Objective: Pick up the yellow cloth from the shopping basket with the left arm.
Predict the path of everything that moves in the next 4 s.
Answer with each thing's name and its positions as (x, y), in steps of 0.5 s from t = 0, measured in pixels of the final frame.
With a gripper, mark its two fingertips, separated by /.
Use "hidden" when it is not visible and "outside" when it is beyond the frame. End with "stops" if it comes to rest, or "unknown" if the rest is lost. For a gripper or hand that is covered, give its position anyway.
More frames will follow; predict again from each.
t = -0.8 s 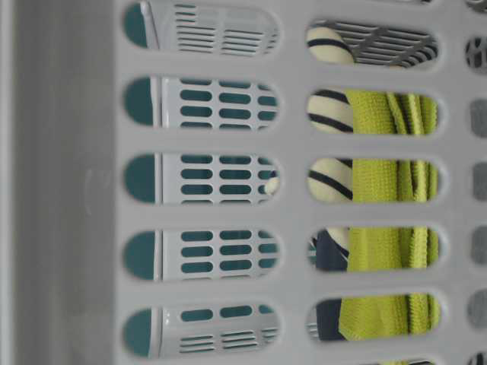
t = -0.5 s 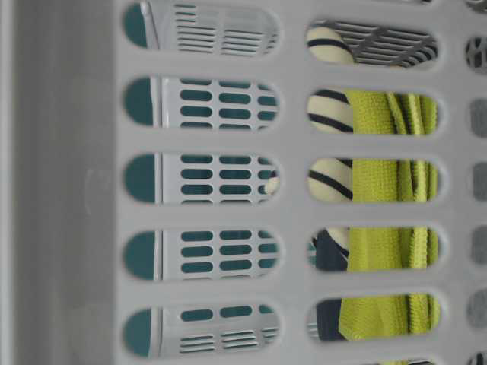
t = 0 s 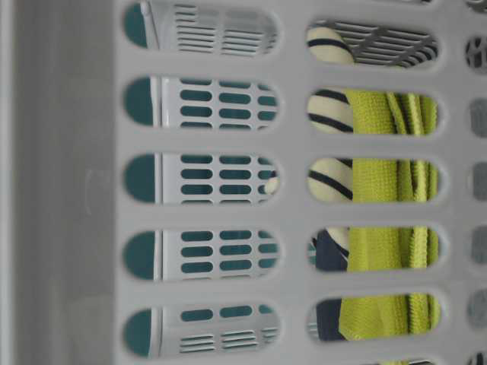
yellow cloth: (392, 219) (392, 219) (393, 219) (373, 216) (246, 202) (118, 187) hidden hidden hidden
robot gripper: outside outside (322, 226)/(285, 217) (435, 228)/(403, 217) outside outside outside outside outside

